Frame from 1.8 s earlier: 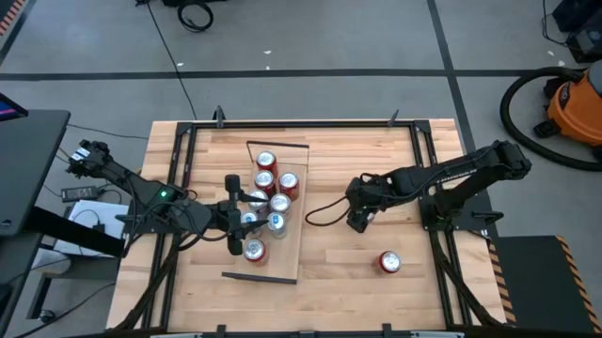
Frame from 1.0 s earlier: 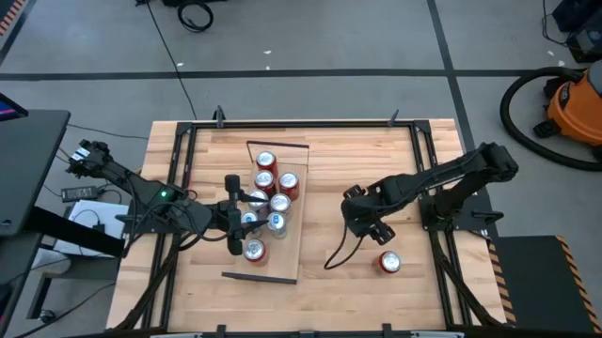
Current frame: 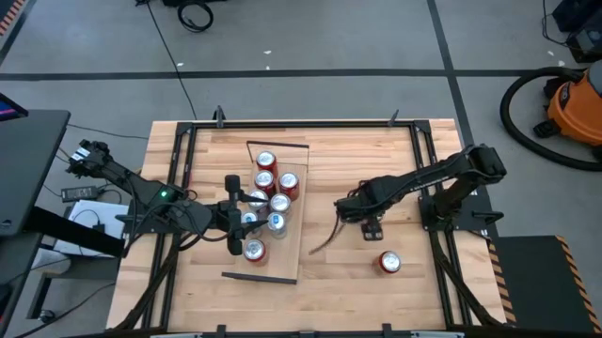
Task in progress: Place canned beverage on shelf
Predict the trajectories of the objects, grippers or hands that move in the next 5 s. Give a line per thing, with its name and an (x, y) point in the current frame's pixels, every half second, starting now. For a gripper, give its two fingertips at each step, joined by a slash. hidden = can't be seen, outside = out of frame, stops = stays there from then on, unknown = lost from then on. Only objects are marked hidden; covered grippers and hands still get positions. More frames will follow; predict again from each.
red soda can: hidden hidden hidden hidden hidden (365, 219) (353, 225) (326, 234) (301, 251) (287, 254) (286, 255)
robot's right gripper: (367, 225)/(365, 207) (358, 230)/(365, 208) (370, 234)/(360, 212) (376, 230)/(367, 211) (362, 230)/(368, 208) (370, 230)/(370, 207) (364, 232)/(365, 214) (332, 241)/(332, 222) (309, 255)/(305, 234) (296, 261)/(290, 239) (297, 263)/(291, 241)

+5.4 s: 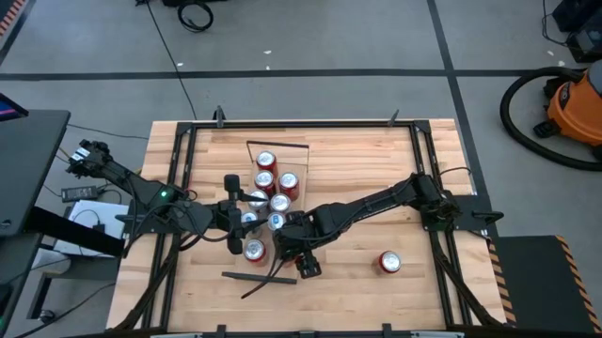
robot's left gripper: (267, 200)/(268, 219) (267, 200)/(268, 219) (267, 200)/(268, 219) (267, 200)/(268, 219) (267, 200)/(268, 219) (268, 199)/(269, 219) (267, 209)/(267, 229) (264, 218)/(263, 239) stops
robot's right gripper: (297, 263)/(291, 242) (295, 265)/(289, 241) (295, 265)/(288, 241) (307, 262)/(301, 238) (329, 268)/(324, 242) (350, 266)/(347, 240) (377, 274)/(374, 249) (389, 274)/(383, 250) (381, 264)/(385, 243) (358, 247)/(369, 228) (356, 252)/(361, 228)

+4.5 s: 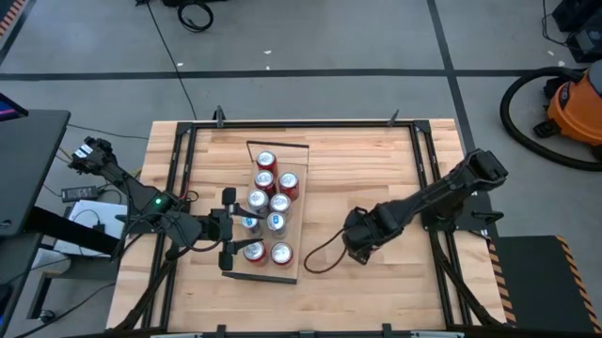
red soda can: hidden hidden hidden hidden hidden (333, 189) (315, 171) (305, 168) (300, 168) (297, 167) (294, 166)
robot's left gripper: (264, 218)/(263, 239) (264, 218)/(263, 238) (264, 218)/(263, 238) (264, 218)/(263, 238) (264, 217)/(263, 238) (267, 207)/(267, 226) (268, 204)/(268, 224) (270, 194)/(272, 213) (270, 192)/(271, 211) (270, 192)/(271, 211) (271, 186)/(272, 205)
robot's right gripper: (358, 247)/(369, 228) (356, 252)/(361, 228) (368, 252)/(371, 227) (370, 252)/(373, 229) (357, 231)/(360, 211) (337, 196)/(340, 177) (319, 177)/(323, 158) (307, 173)/(311, 155) (303, 174)/(307, 156) (305, 173)/(308, 154) (299, 172)/(303, 152)

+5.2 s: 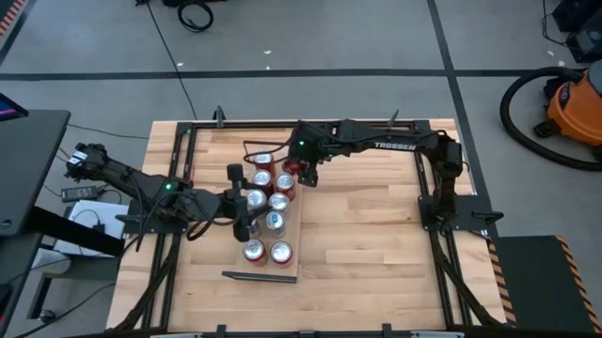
robot's right gripper: (298, 171)/(302, 152) (293, 172)/(296, 153) (291, 176)/(294, 157) (293, 178)/(295, 160) (291, 179)/(293, 159) (291, 180)/(292, 159) (289, 177)/(290, 156) (287, 173)/(289, 151) (294, 169)/(296, 146) (301, 174)/(306, 152) (301, 173)/(306, 157)

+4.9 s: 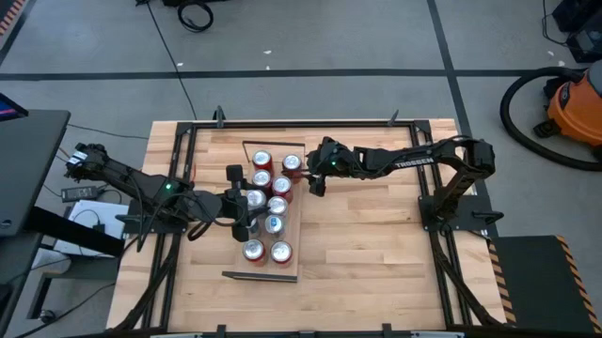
robot's left gripper: (269, 188)/(270, 207) (269, 188)/(271, 206) (269, 188)/(271, 206) (269, 188)/(271, 206) (269, 188)/(271, 206) (275, 187)/(276, 206) (256, 206)/(258, 224) (234, 237)/(232, 256) (221, 239)/(219, 257) (220, 236)/(220, 253) (224, 240)/(223, 257)
robot's right gripper: (301, 174)/(306, 155) (300, 172)/(302, 163) (298, 169)/(299, 166) (297, 170)/(298, 165) (300, 166)/(300, 165) (309, 192)/(310, 191) (310, 219)/(310, 217) (304, 243)/(304, 240) (303, 251)/(304, 247) (297, 254)/(297, 251) (294, 252)/(294, 249)

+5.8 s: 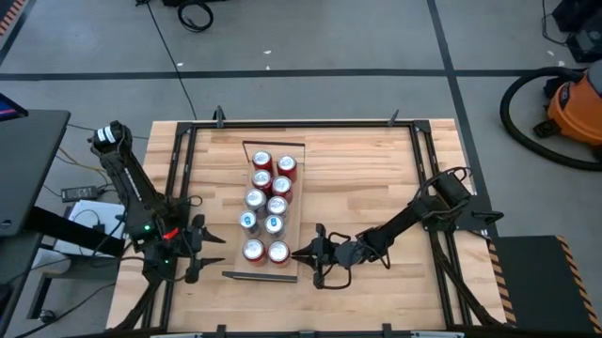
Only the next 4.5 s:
robot's left gripper: (225, 244)/(223, 260) (228, 249)/(225, 267) (236, 248)/(233, 267) (238, 242)/(237, 263) (235, 248)/(232, 269) (230, 239)/(228, 260) (231, 208)/(236, 227) (234, 207)/(239, 225) stops

